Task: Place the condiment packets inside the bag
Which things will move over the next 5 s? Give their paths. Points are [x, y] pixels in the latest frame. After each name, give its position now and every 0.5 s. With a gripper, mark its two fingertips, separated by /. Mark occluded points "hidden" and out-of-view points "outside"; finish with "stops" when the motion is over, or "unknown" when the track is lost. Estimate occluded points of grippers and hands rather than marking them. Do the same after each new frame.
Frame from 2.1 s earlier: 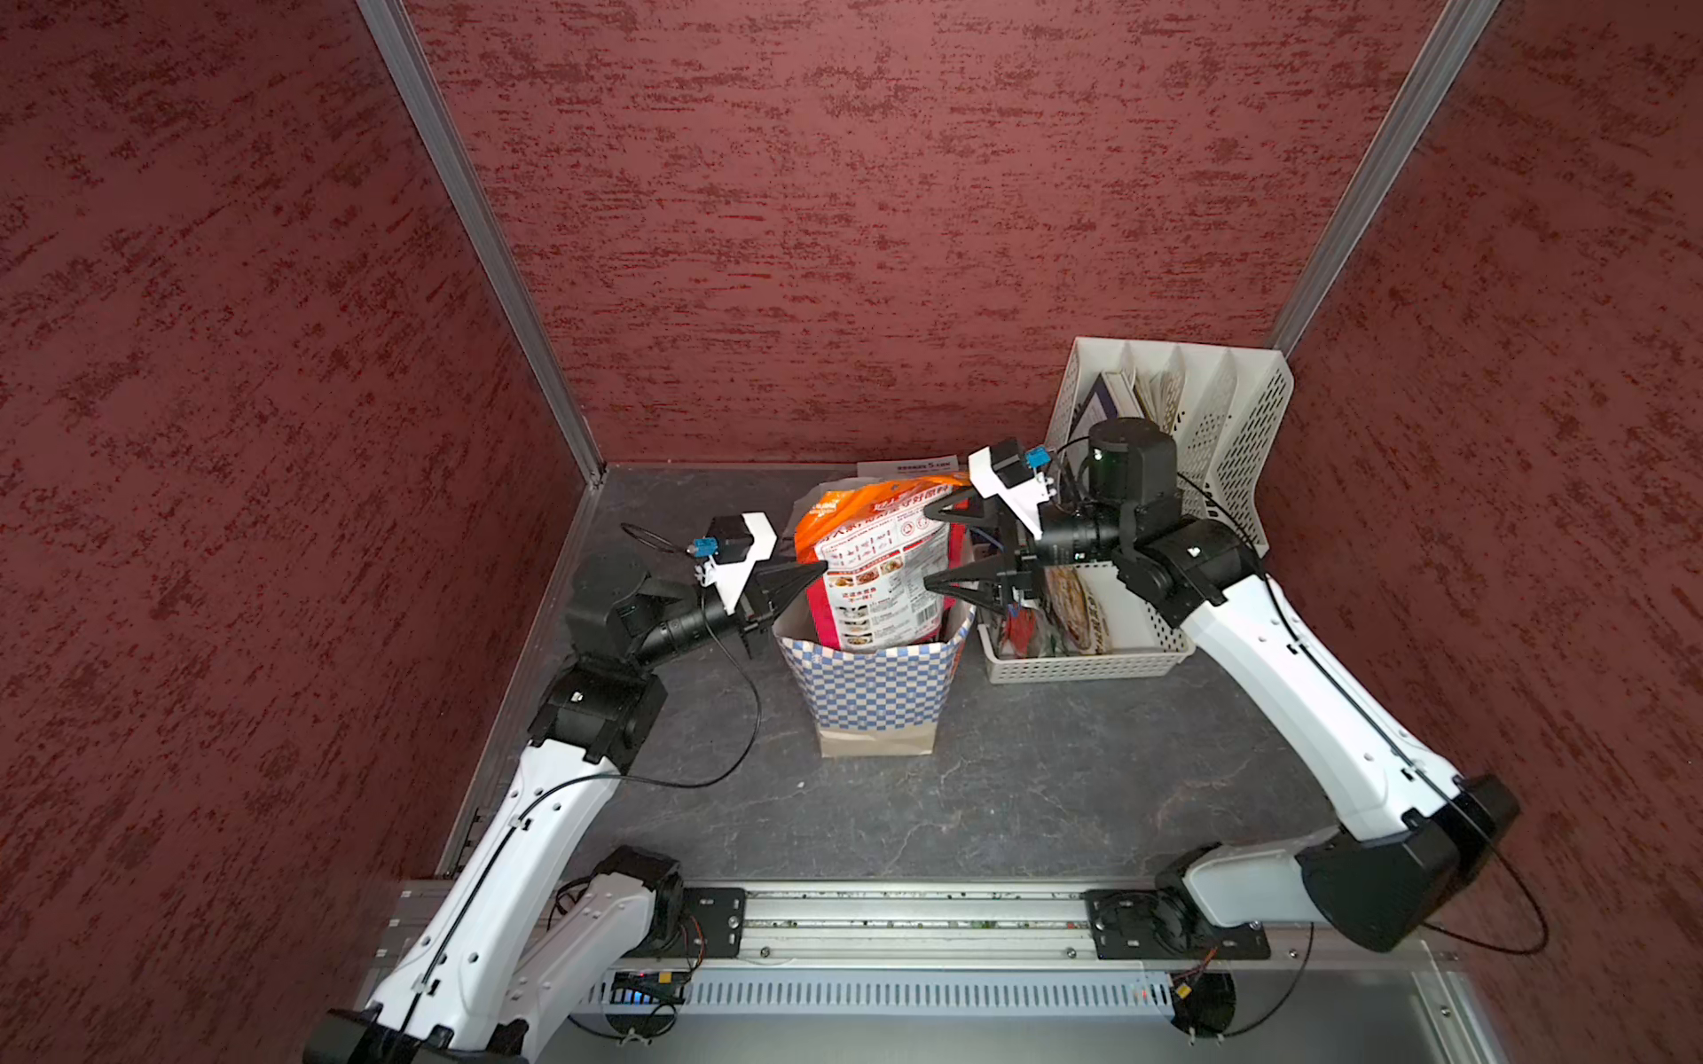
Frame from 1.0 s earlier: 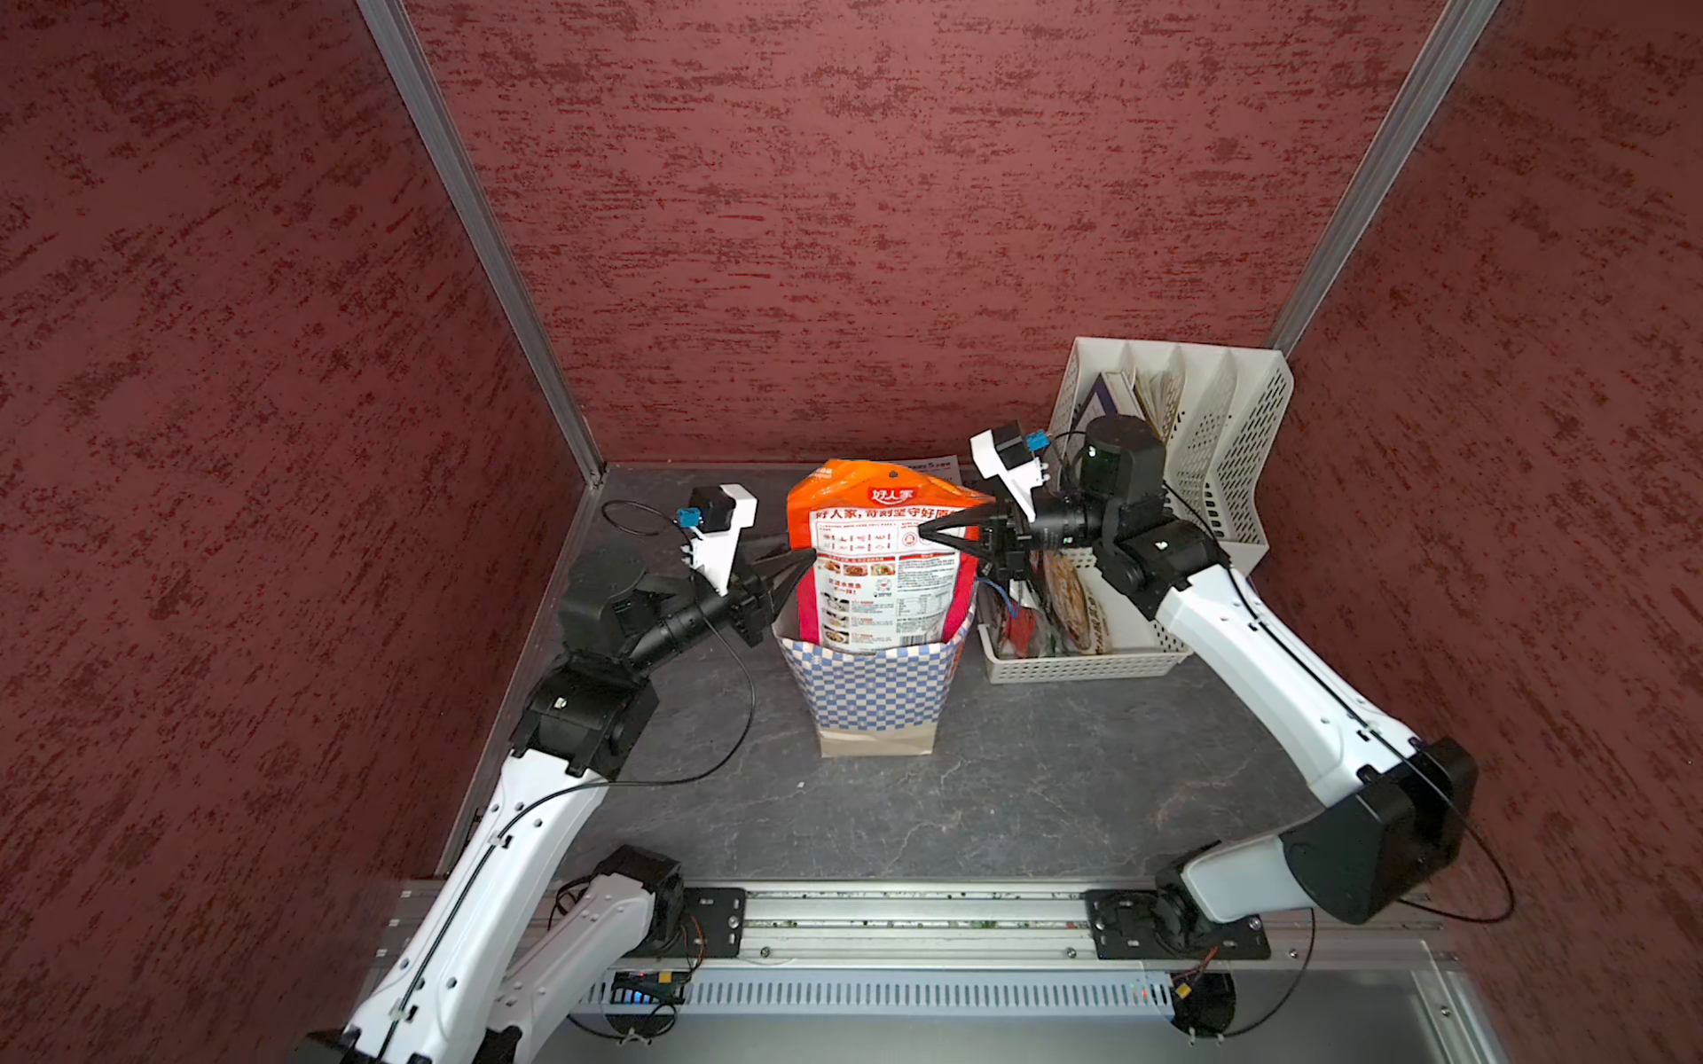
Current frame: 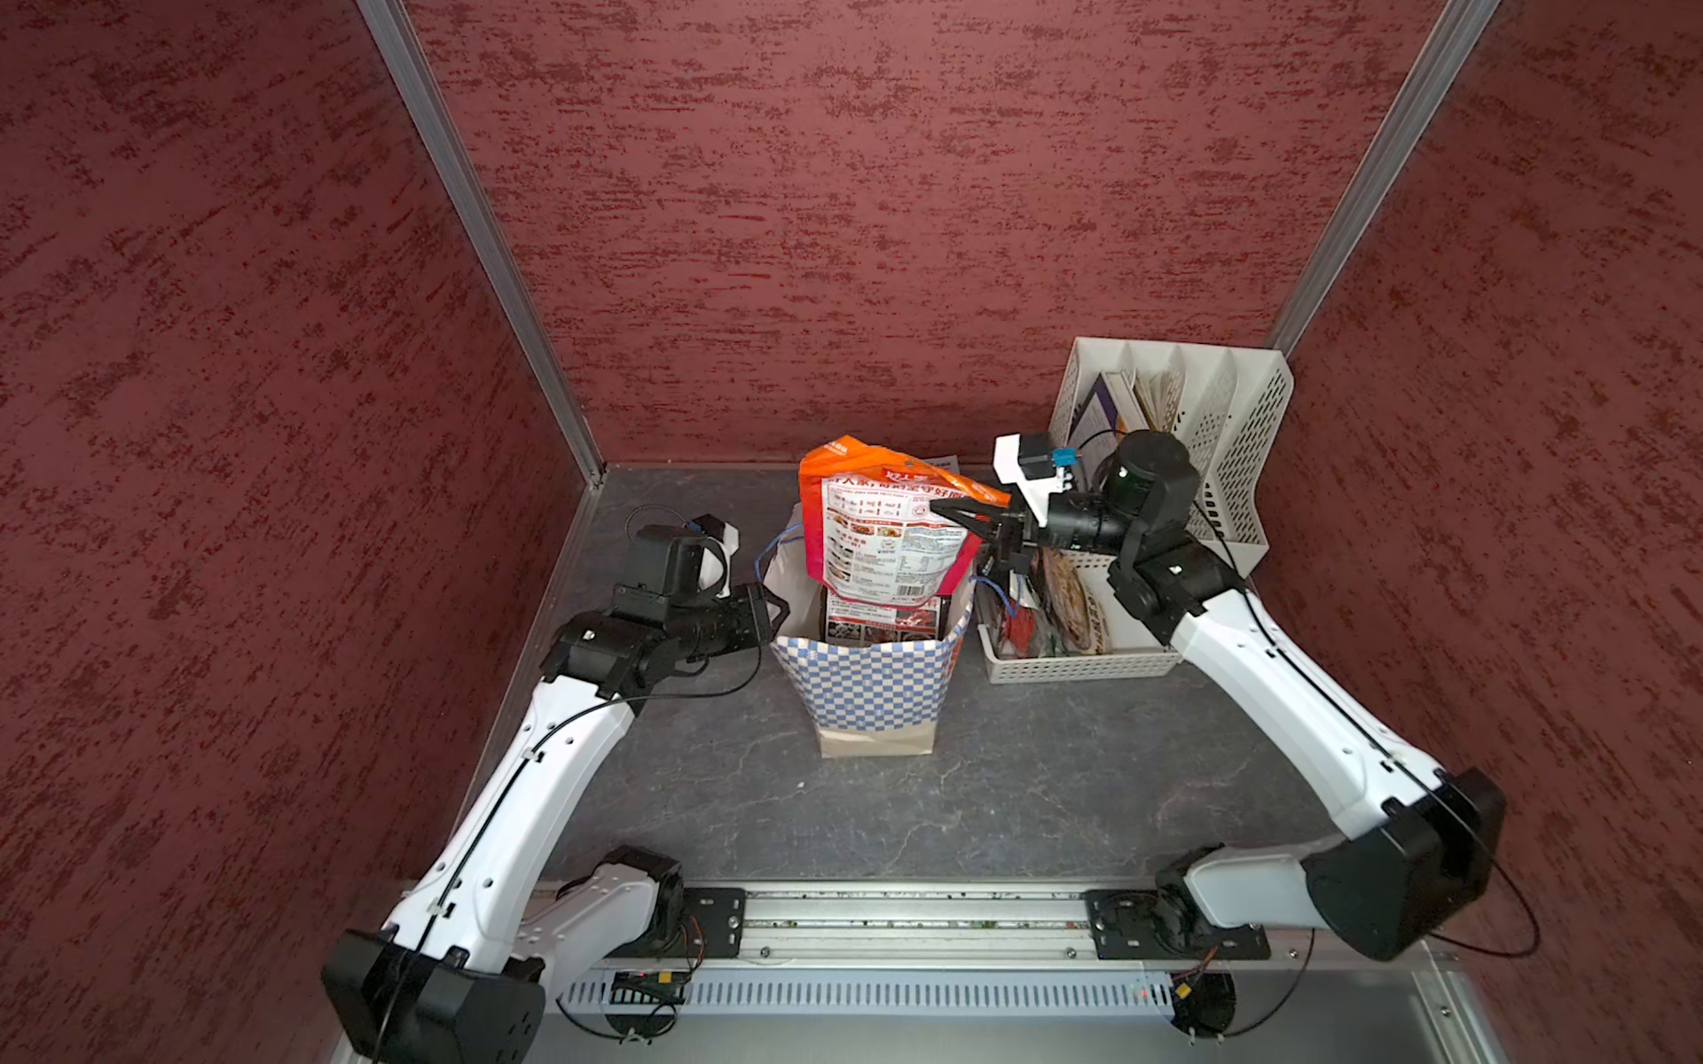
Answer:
orange condiment packet: [889, 527] [926, 527] [958, 583] [958, 604] [995, 560] [970, 529] [937, 542] [909, 570] [898, 591] [903, 604] [910, 614]
robot's left gripper: [759, 616]/[787, 608] [789, 608]/[790, 608] [799, 639]/[800, 639] [798, 631]/[799, 632] [798, 611]/[799, 612] stops
robot's right gripper: [932, 502]/[932, 501] [977, 513]/[978, 511] [1026, 578]/[1027, 575] [1045, 612]/[1046, 609] [1055, 569]/[1056, 567] [1024, 541]/[1025, 539] [981, 539]/[982, 537] [926, 558]/[927, 558] [917, 586]/[917, 586] [904, 587]/[925, 593] [938, 557]/[974, 557]

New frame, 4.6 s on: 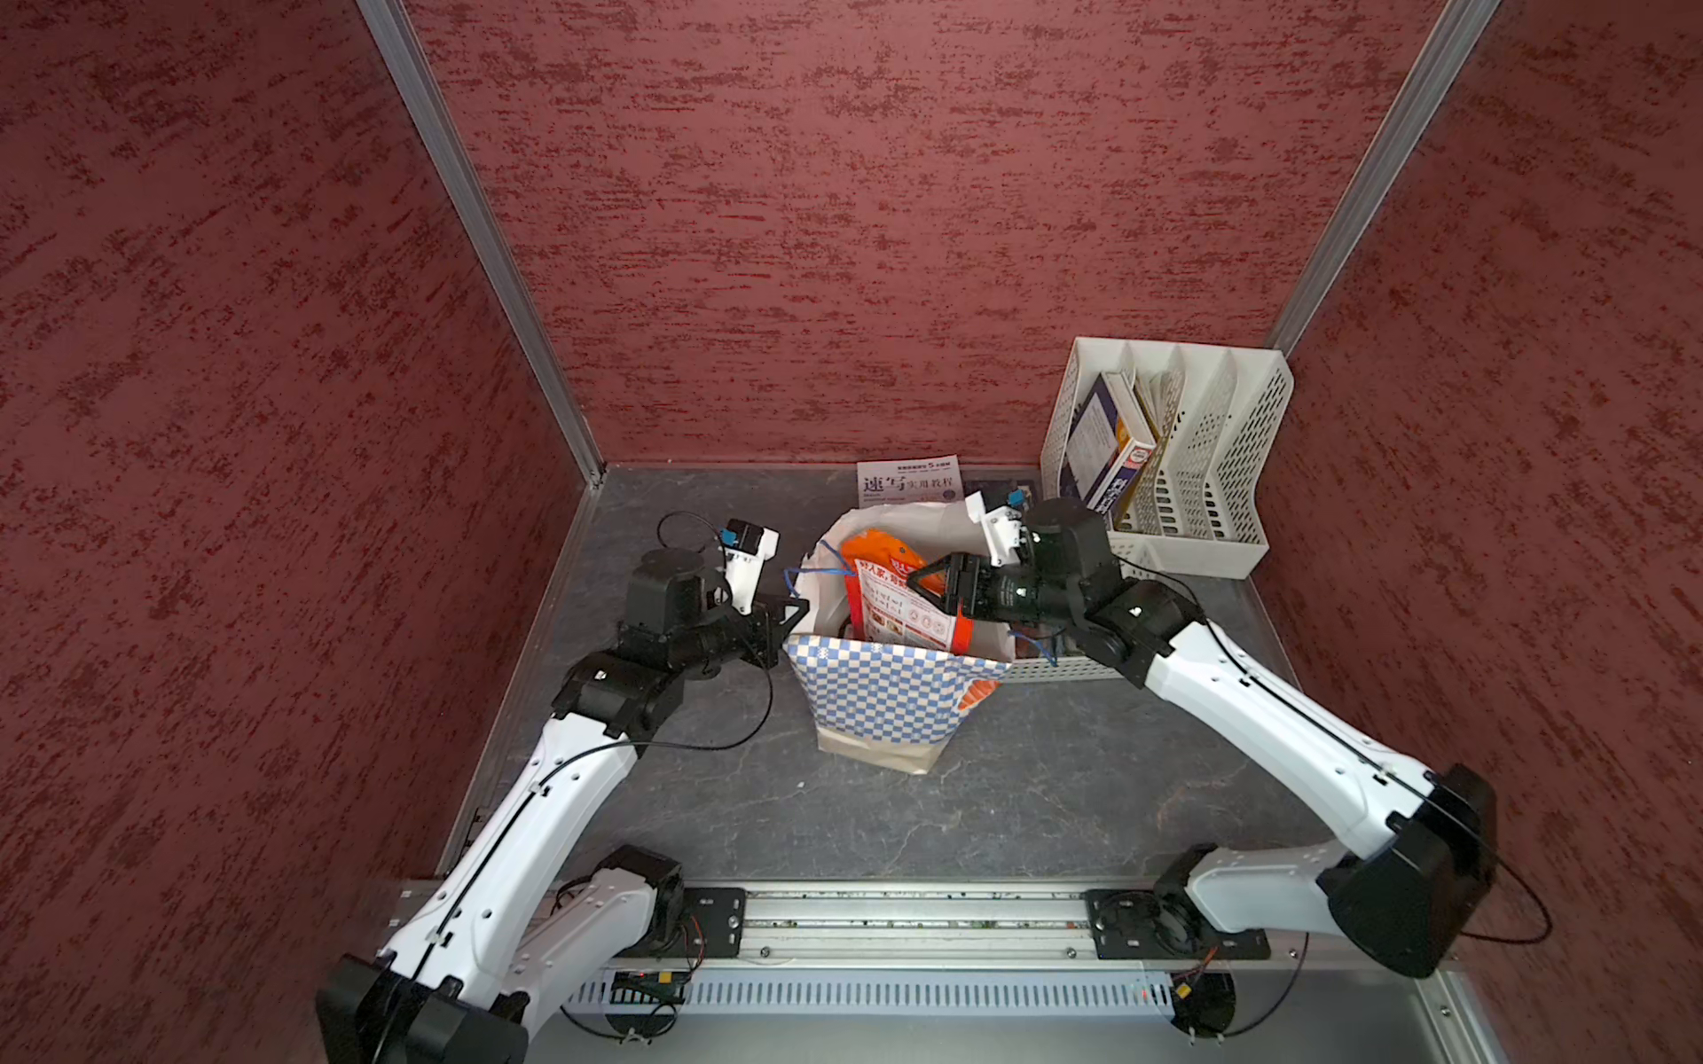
robot's left gripper: [806, 605]/[806, 605] [806, 606]/[807, 606] [807, 606]/[807, 606] [808, 606]/[809, 606] [807, 606]/[808, 607] [805, 603]/[812, 606] [793, 586]/[832, 607] [763, 585]/[816, 607] stops
robot's right gripper: [911, 578]/[938, 584] [928, 562]/[966, 557] [902, 605]/[933, 589] [901, 614]/[902, 613] [873, 617]/[879, 613] [894, 569]/[930, 545] [883, 563]/[933, 528] [909, 535]/[958, 506] [909, 561]/[935, 545] [888, 584]/[900, 575] [897, 563]/[936, 536]

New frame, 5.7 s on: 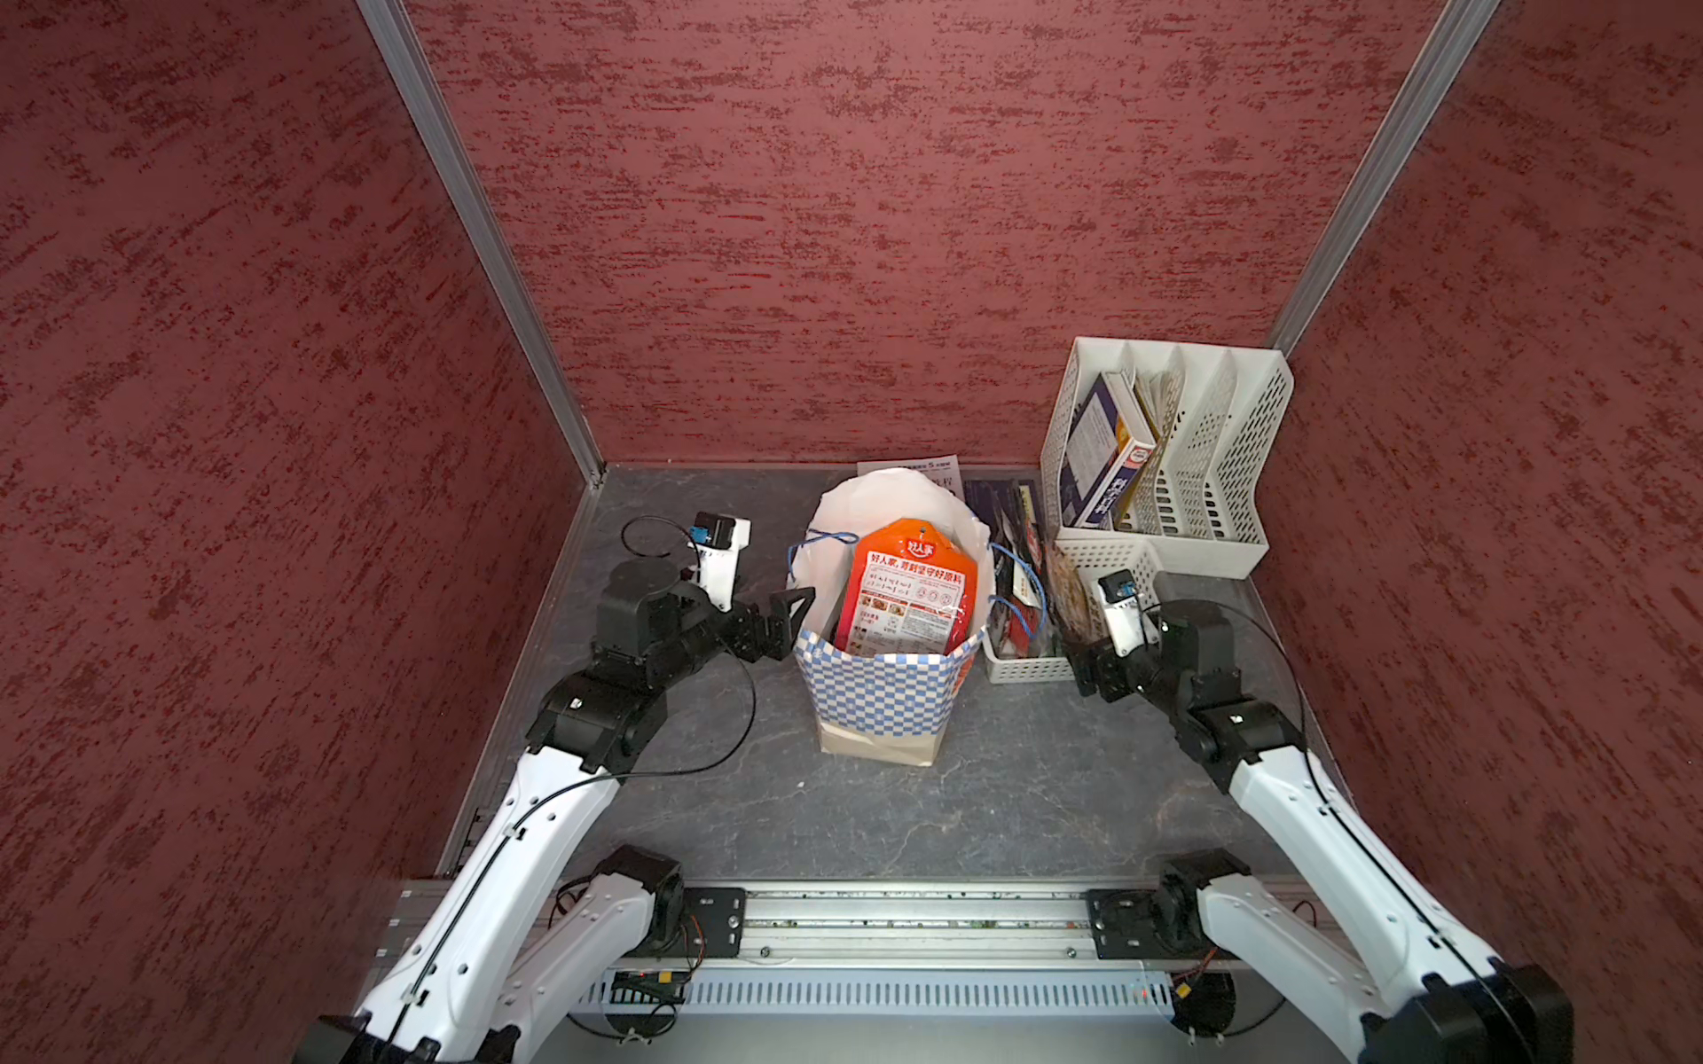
black and red condiment packet: [1078, 598] [1072, 572] [1080, 553] [1080, 558] [1084, 559] [1088, 559] [1086, 561] [1082, 560] [1079, 560] [1076, 552] [1026, 546]
robot's right gripper: [1063, 645]/[1119, 621] [1067, 609]/[1108, 589] [1075, 603]/[1126, 581] [1077, 637]/[1122, 615] [1088, 660]/[1135, 636] [1106, 640]/[1142, 624] [1115, 640]/[1155, 623] [1099, 638]/[1135, 623] [1097, 612]/[1123, 600] [1133, 593]/[1137, 592] [1178, 528]/[1181, 526]

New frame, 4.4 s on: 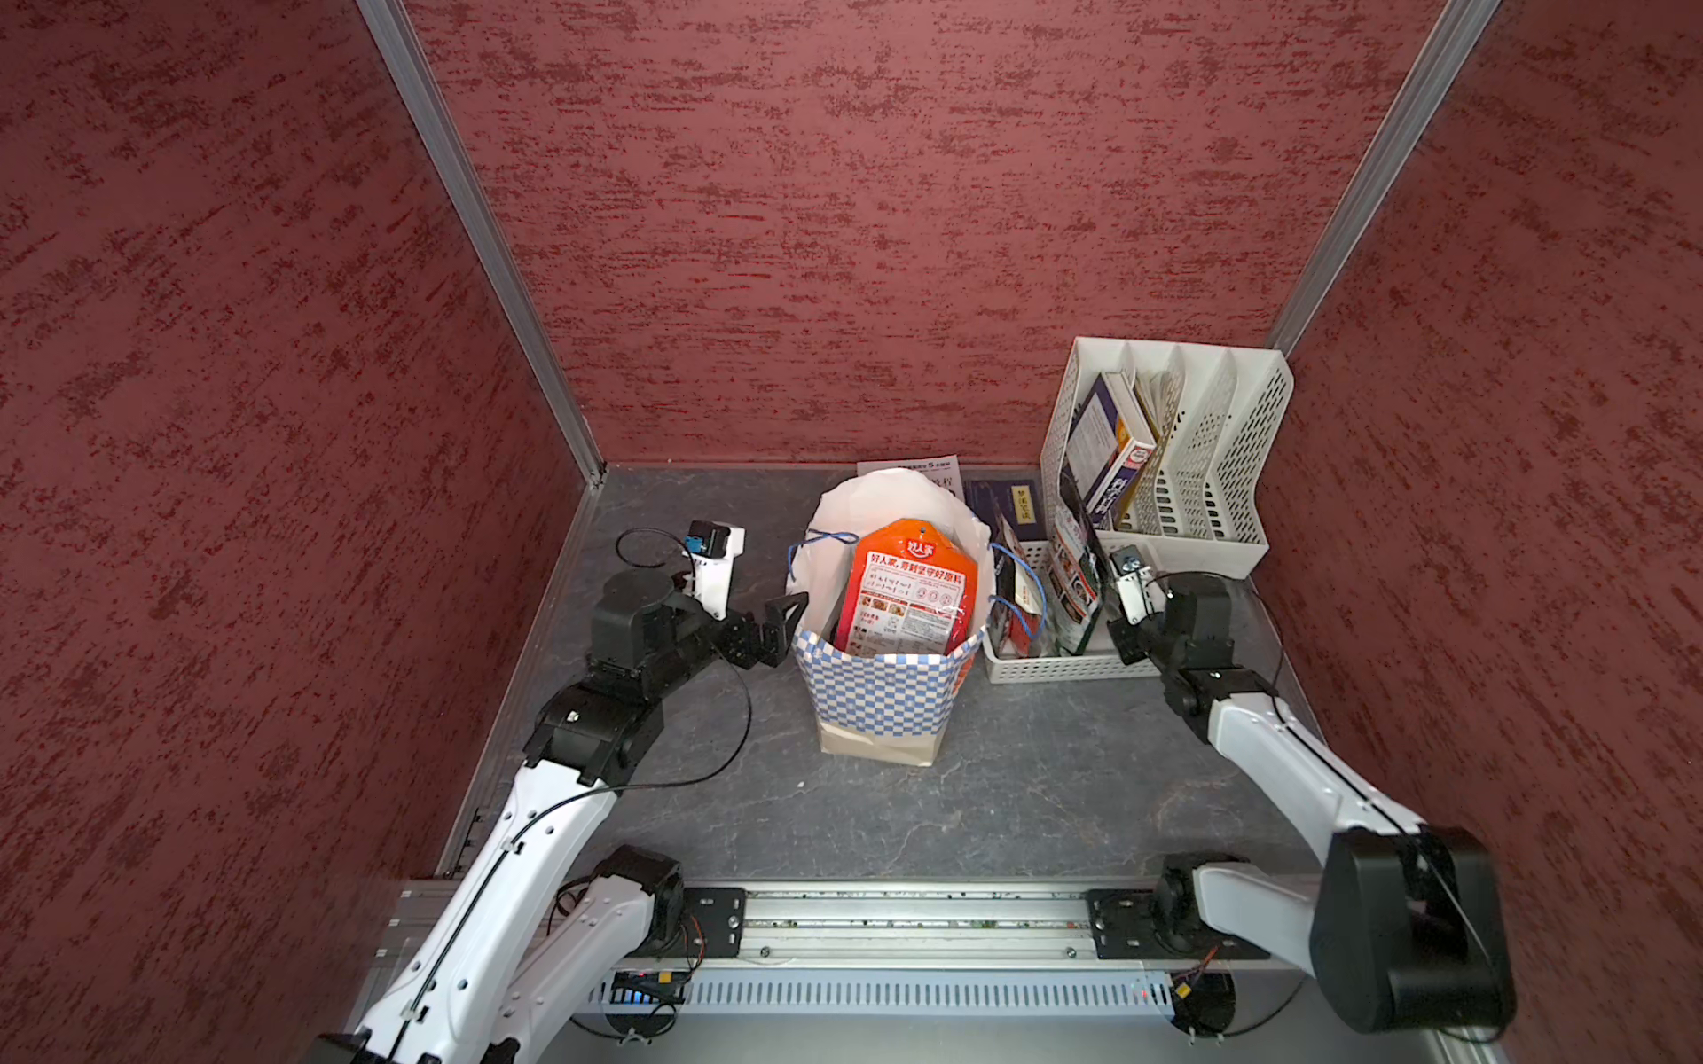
black and red condiment packet: [1083, 553] [1032, 546] [982, 540] [935, 544] [901, 576] [879, 594] [886, 612] stops
dark green condiment packet: [1070, 575] [1074, 577] [1078, 578] [1080, 580] [1080, 580] [1080, 580] [1080, 580] [1081, 576] [1080, 563] [1073, 552] [1112, 511]
robot's right gripper: [1124, 599]/[1127, 598] [1194, 530]/[1199, 529] [1023, 538]/[1024, 539] [944, 570]/[946, 571] [915, 588]/[918, 590] [872, 608]/[875, 609] [859, 609]/[882, 618] [1065, 558]/[1110, 562] [1083, 639]/[1139, 640] [1063, 593]/[1090, 594] [1104, 578]/[1106, 577]

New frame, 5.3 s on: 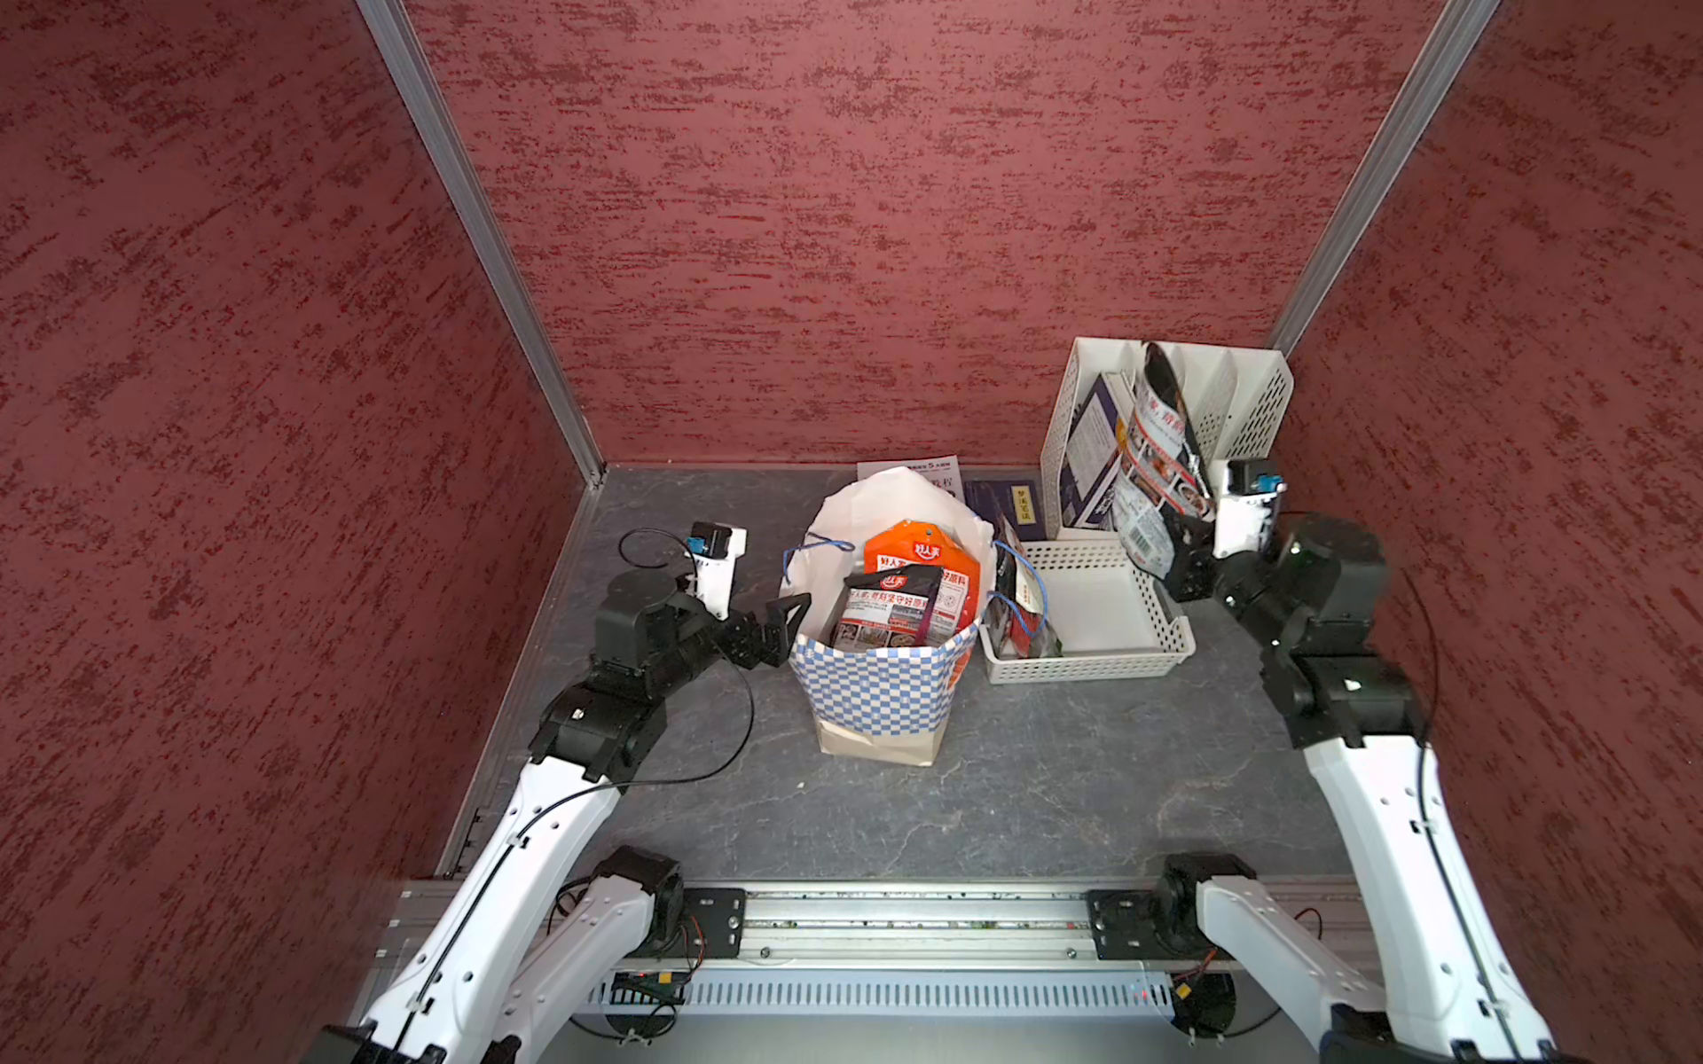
black and red condiment packet: [886, 617] [886, 617] [882, 624] [882, 629] [891, 630] [903, 630] [907, 630] [923, 623] [919, 617] stops
dark green condiment packet: [1160, 465] [1104, 423] [975, 488] [907, 543] [891, 573] [870, 580] [868, 600] [882, 598] [877, 599] stops
robot's left gripper: [745, 576]/[808, 598] [749, 559]/[808, 579] [763, 543]/[780, 545] [755, 549]/[756, 549] [767, 545]/[769, 545] [772, 544]/[773, 544] [773, 544]/[774, 544] [795, 529]/[796, 529] [786, 524]/[787, 523] [796, 535]/[797, 535] [799, 536]/[800, 536]
robot's right gripper: [1165, 516]/[1167, 515] [1094, 489]/[1094, 489] [947, 518]/[948, 519] [899, 574]/[900, 575] [892, 590]/[893, 591] [871, 597]/[872, 598] [886, 589]/[910, 602] [985, 560]/[1030, 562] [1081, 620]/[1125, 620] [1052, 646]/[1085, 629] [1058, 628]/[1085, 617]

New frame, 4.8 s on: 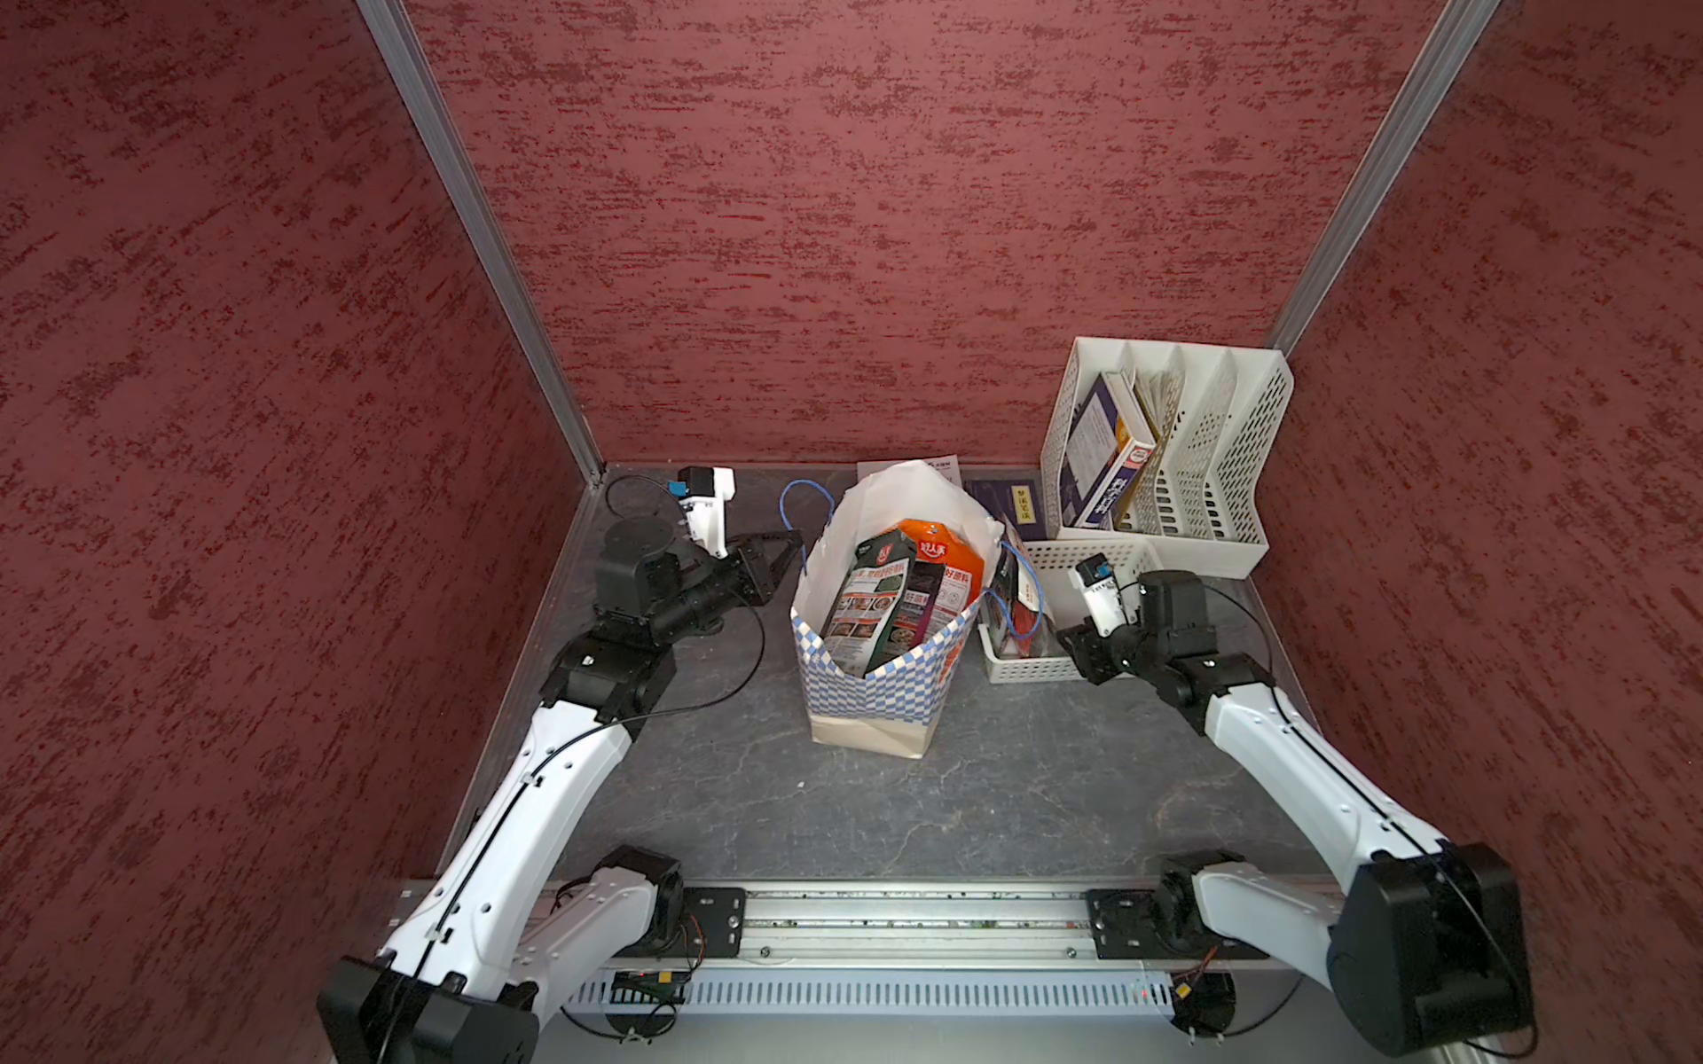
white and green condiment packet: [1032, 591] [1034, 586] [1087, 505] [1101, 440] [925, 539] [901, 583] [857, 593] [852, 594] stops
robot's right gripper: [1059, 636]/[1086, 623] [1046, 627]/[1071, 616] [1087, 589]/[1089, 588] [1075, 502]/[1076, 502] [935, 564]/[936, 565] [909, 610]/[911, 611] [873, 593]/[900, 606] [1091, 560]/[1132, 571] [1056, 647]/[1090, 638] [1039, 629]/[1066, 620] [1022, 656]/[1063, 631]

